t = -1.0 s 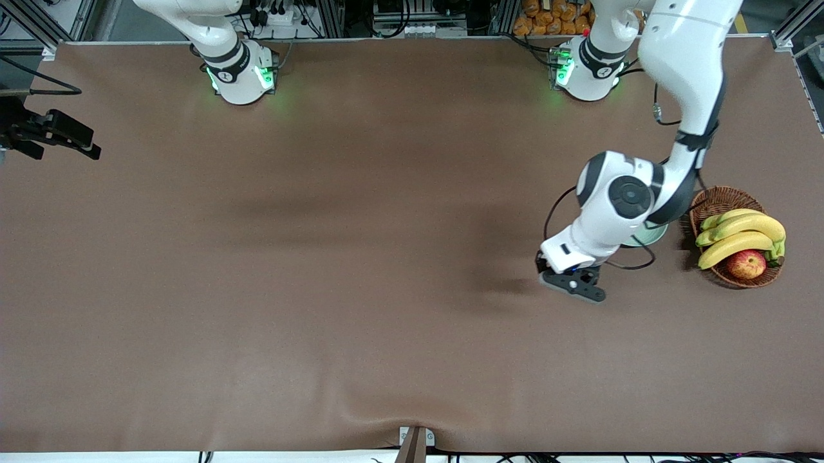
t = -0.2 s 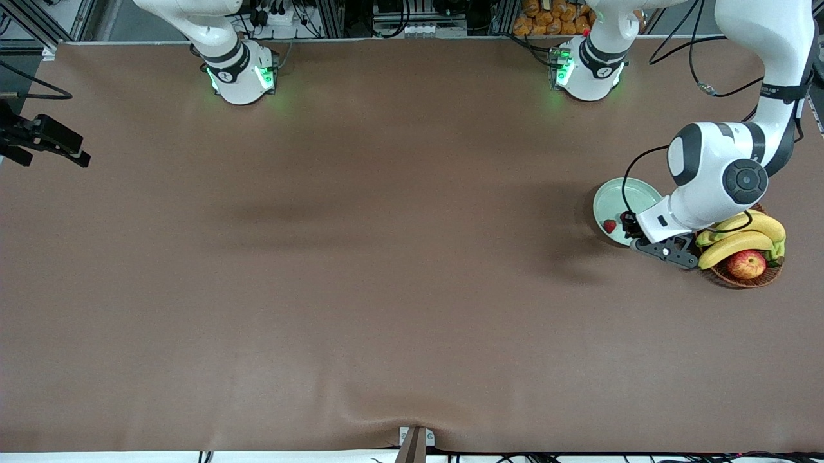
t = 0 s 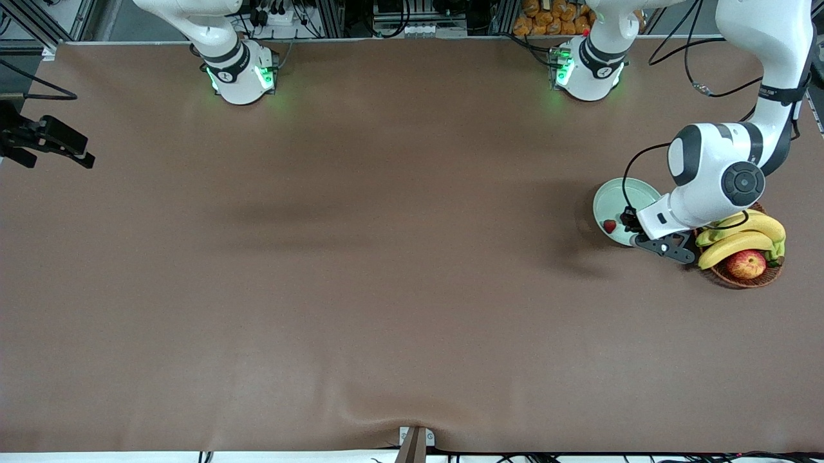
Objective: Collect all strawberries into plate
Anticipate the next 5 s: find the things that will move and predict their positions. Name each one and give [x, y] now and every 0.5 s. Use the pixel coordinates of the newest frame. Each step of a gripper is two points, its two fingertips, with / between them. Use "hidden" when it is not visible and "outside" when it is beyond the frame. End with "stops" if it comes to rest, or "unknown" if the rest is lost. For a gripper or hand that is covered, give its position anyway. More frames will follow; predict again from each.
robot's left gripper: [628, 229]/[639, 233] [642, 229]/[653, 233] [634, 231]/[664, 243] [659, 245]/[696, 260] [658, 250]/[700, 268] [664, 227]/[712, 245] [660, 200]/[713, 216] [698, 164]/[755, 177] [702, 158]/[760, 168] [712, 166]/[773, 171] [710, 162]/[769, 167]

